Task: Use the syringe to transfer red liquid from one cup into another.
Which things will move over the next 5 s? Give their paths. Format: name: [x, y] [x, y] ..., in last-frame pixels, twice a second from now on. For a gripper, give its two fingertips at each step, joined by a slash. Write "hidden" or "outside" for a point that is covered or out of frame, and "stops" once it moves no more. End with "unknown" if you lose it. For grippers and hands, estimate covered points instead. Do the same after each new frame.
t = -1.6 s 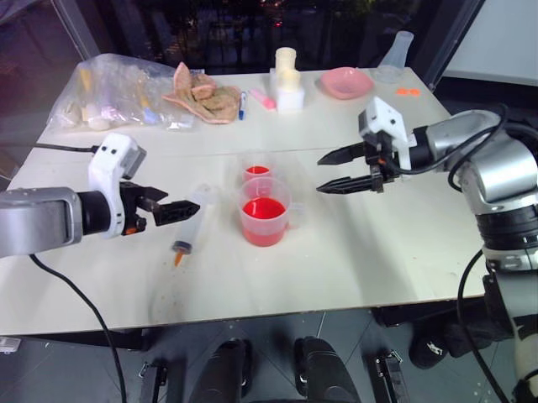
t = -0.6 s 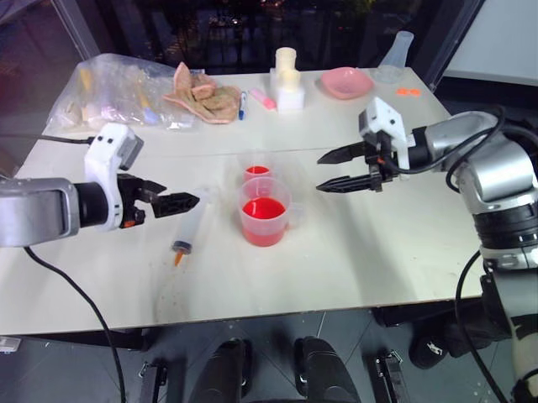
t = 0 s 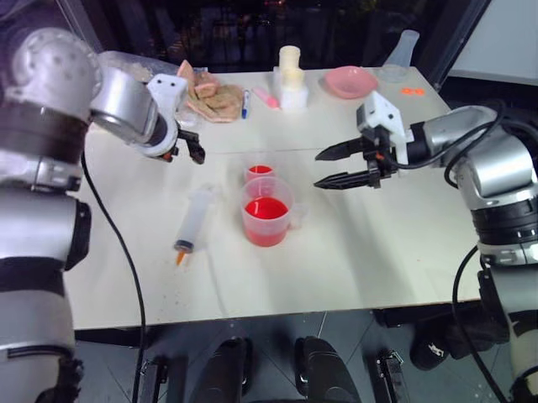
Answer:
clear syringe with orange tip: [192, 222] [192, 223] [191, 223] [188, 208] [186, 132] [240, 65] [278, 116] [272, 178] [270, 182] [270, 186] [269, 190]
left gripper: [203, 162]/[185, 144] [209, 186]/[179, 178] [212, 207]/[176, 206] [204, 200]/[180, 199] [201, 125]/[176, 125] [256, 53]/[229, 49] [299, 112]/[270, 99] [292, 178]/[269, 160] [289, 181]/[268, 164] [289, 185]/[267, 168] [286, 191]/[264, 175]
right gripper: [314, 185]/[314, 160] [313, 187]/[314, 162] [313, 190]/[314, 164] [313, 189]/[315, 163] [318, 179]/[322, 154] [326, 155]/[335, 134] [323, 130]/[333, 113] [301, 137]/[308, 121] [278, 159]/[286, 143] [269, 164]/[278, 150] [265, 164]/[274, 153]

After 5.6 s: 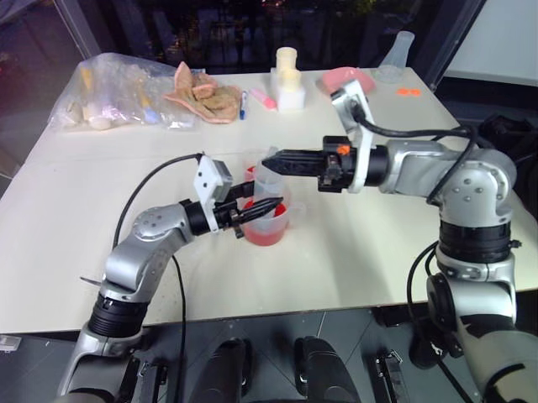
clear syringe with orange tip: [267, 195] [267, 191] [263, 176] [253, 124] [250, 99] [252, 117] [254, 128] [254, 131] [254, 134] stops
left gripper: [283, 199]/[261, 182] [283, 198]/[261, 182] [279, 185]/[255, 170] [273, 130]/[245, 120] [269, 100]/[239, 94] [270, 117]/[243, 111] [272, 128]/[245, 122] [272, 133]/[245, 125] [272, 137]/[245, 129] [271, 135]/[244, 127] [267, 132]/[241, 125]
right gripper: [261, 163]/[269, 157] [263, 157]/[272, 149] [274, 153]/[282, 139] [308, 151]/[317, 135] [297, 146]/[308, 129] [270, 124]/[283, 105] [251, 108]/[264, 92] [243, 105]/[253, 94] [235, 101]/[243, 95] [234, 103]/[242, 97] [232, 106]/[241, 100]

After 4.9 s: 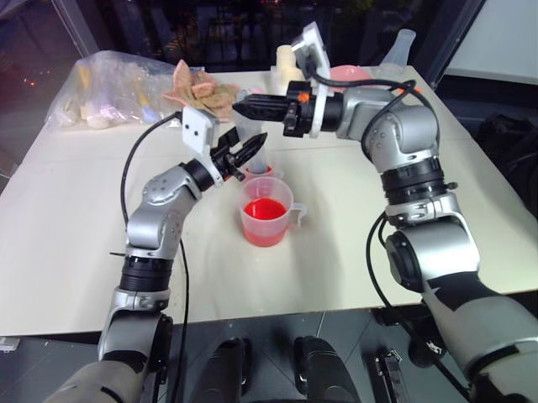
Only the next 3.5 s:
clear syringe with orange tip: [252, 139] [251, 136] [252, 122] [238, 86] [208, 115] [194, 167] [193, 200] [192, 220]
left gripper: [267, 133]/[241, 126] [267, 130]/[240, 123] [269, 116]/[240, 109] [253, 77]/[223, 73] [219, 104]/[194, 100] [209, 146]/[185, 140] [215, 164]/[190, 155] [210, 164]/[180, 156]
right gripper: [232, 107]/[240, 101] [233, 103]/[241, 97] [267, 112]/[279, 98] [301, 139]/[312, 123] [308, 170]/[316, 150] [308, 186]/[312, 162] [308, 196]/[309, 169] [307, 203]/[306, 174]

